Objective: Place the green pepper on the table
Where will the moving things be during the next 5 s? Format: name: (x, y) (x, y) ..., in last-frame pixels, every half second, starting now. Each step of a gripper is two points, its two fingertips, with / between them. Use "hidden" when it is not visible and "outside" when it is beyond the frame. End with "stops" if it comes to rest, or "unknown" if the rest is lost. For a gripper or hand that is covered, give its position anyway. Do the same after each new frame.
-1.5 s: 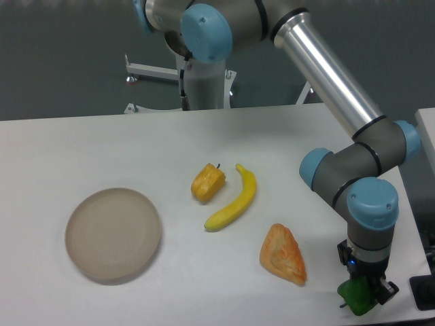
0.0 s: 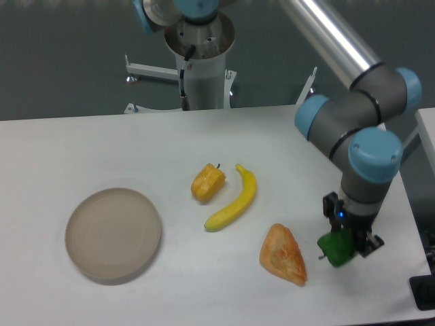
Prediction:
green bell pepper: (337, 248) (332, 211) (326, 186) (319, 179) (314, 179) (309, 180) (305, 181) (304, 183) (306, 185) stops
gripper: (351, 250)/(338, 236) (345, 204)/(334, 191) (335, 187)/(326, 174) (329, 181)/(320, 168) (323, 182)/(314, 170) (318, 183)/(309, 170) (314, 185)/(305, 172) (313, 185)/(304, 172) (316, 189)/(303, 172) (329, 192)/(309, 165) (359, 191)/(334, 163)

